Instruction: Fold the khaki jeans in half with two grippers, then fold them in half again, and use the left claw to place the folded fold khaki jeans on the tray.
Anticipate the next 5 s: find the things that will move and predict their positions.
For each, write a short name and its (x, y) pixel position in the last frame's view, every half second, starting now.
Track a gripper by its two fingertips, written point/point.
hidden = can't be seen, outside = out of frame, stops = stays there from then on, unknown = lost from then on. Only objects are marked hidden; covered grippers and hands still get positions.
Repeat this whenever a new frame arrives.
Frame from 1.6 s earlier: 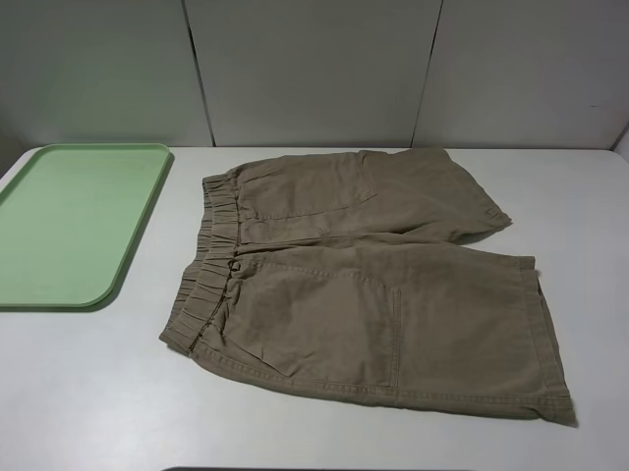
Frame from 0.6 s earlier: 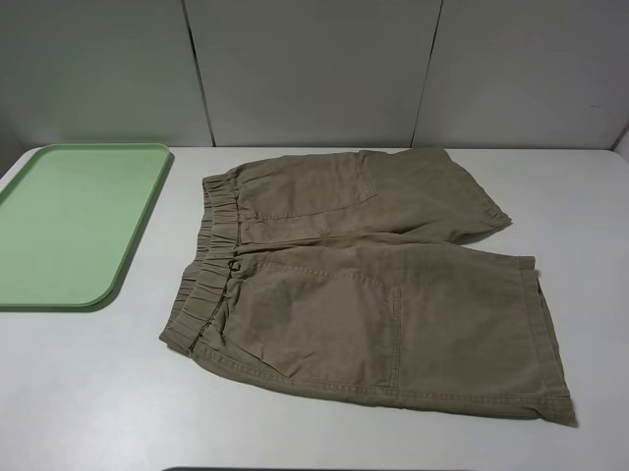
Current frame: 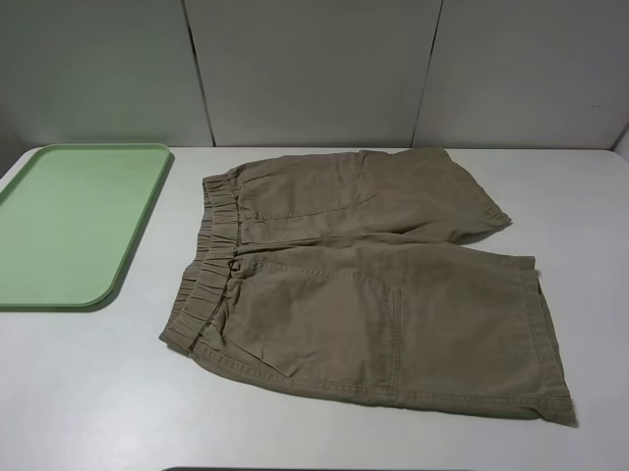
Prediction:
left gripper: outside outside (62, 284)/(34, 251) (157, 330)/(155, 249) (187, 356)/(195, 296) (199, 373)/(208, 321) (204, 377)/(212, 331) (203, 374)/(211, 338) (207, 349)/(210, 341) (206, 335)/(208, 329) (190, 318)/(192, 311)
right gripper: outside outside (536, 289)/(593, 206) (484, 383)/(501, 285) (485, 415)/(496, 326) (503, 439)/(511, 359) (502, 443)/(508, 368) (501, 446)/(503, 386) (490, 416)/(492, 397) (488, 391)/(490, 383) (500, 361)/(502, 353)

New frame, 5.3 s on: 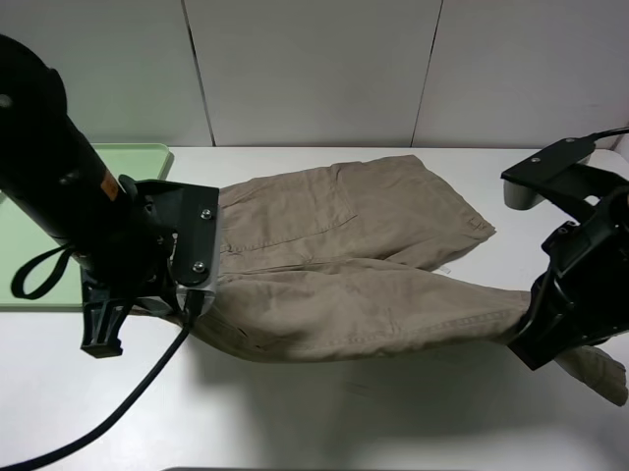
khaki jeans: (356, 270) (362, 268) (366, 259) (344, 247) (322, 237) (319, 244) stops
left gripper: (171, 311)/(173, 304) (166, 291)/(169, 284) (165, 264)/(168, 257) (173, 256)/(176, 249) (181, 250)/(185, 244) (178, 250)/(199, 232) (168, 243)/(197, 227) (120, 213)/(145, 209) (32, 207)/(44, 188) outside outside
right gripper: (512, 339)/(516, 331) (524, 309)/(528, 301) (488, 235)/(492, 229) (439, 184)/(445, 180) (402, 145)/(409, 143) (394, 157)/(412, 142) (392, 176)/(439, 144) (386, 192)/(446, 161) (384, 194)/(445, 165) (380, 195)/(440, 167) (378, 194)/(438, 167)

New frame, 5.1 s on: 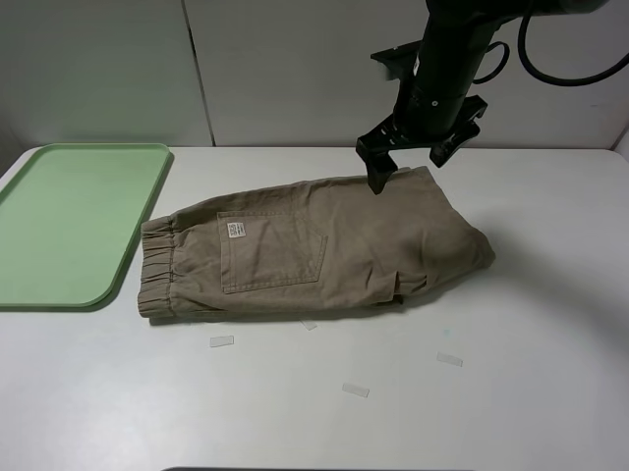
khaki jeans: (318, 247) (318, 247) (318, 247) (318, 247) (318, 247) (332, 246) (389, 227) (453, 215) (455, 223) (411, 239) (394, 241)
right gripper: (377, 193)/(438, 167) (378, 194)/(439, 167) (396, 199)/(454, 174) (429, 223)/(483, 204) (435, 233)/(488, 215) (454, 226)/(459, 224) (507, 175)/(512, 173) (549, 145)/(555, 143) (488, 149)/(494, 148) (381, 194)/(387, 192) (322, 226)/(365, 209)

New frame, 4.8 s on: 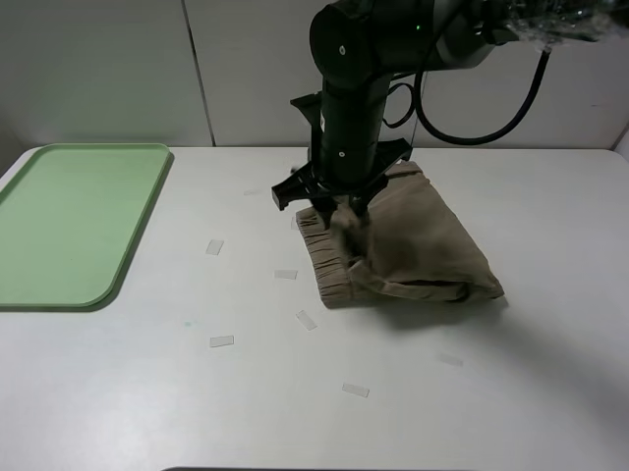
right gripper: (327, 227)/(359, 215) (310, 225)/(378, 197) (344, 186)/(421, 148) (451, 234)/(548, 205) outside outside outside outside outside outside outside

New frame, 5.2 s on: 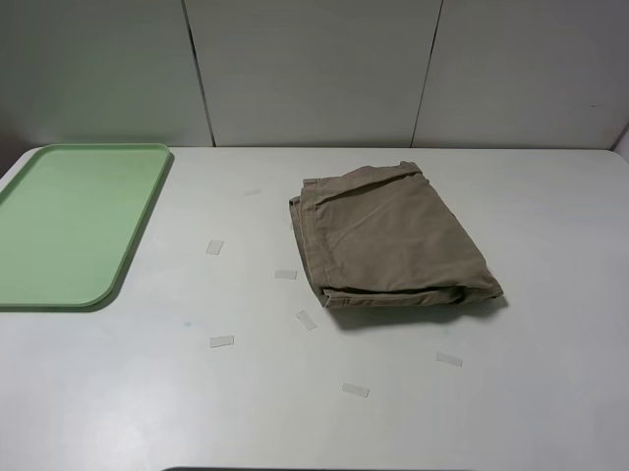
khaki jeans: (389, 240) (389, 240) (389, 240) (389, 240) (389, 240) (389, 240) (389, 240) (403, 241) (395, 238) (317, 229) (230, 216)
left gripper: outside outside (0, 186)/(49, 171) (130, 194)/(210, 184) (244, 229)/(316, 224) (287, 255)/(352, 249) (307, 255)/(366, 245) (339, 252)/(348, 247) (333, 235)/(340, 233) (263, 202)/(270, 201) (182, 175)/(189, 173)

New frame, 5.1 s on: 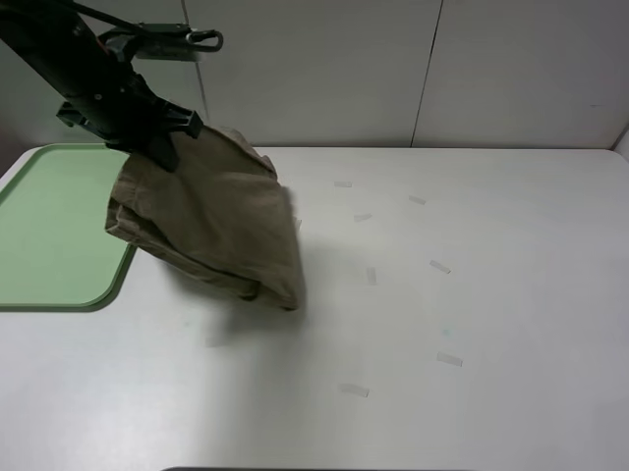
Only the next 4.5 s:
khaki jeans: (213, 213) (122, 197) (65, 184) (65, 196) (67, 202) (66, 207) (65, 212) stops
left gripper: (166, 172)/(174, 170) (84, 157)/(92, 155) (0, 149)/(7, 146) (14, 168)/(22, 165) (26, 175)/(35, 172) (18, 176)/(45, 174) (2, 171)/(57, 170) (0, 138)/(79, 147) (0, 116)/(92, 126) (0, 89)/(48, 94)

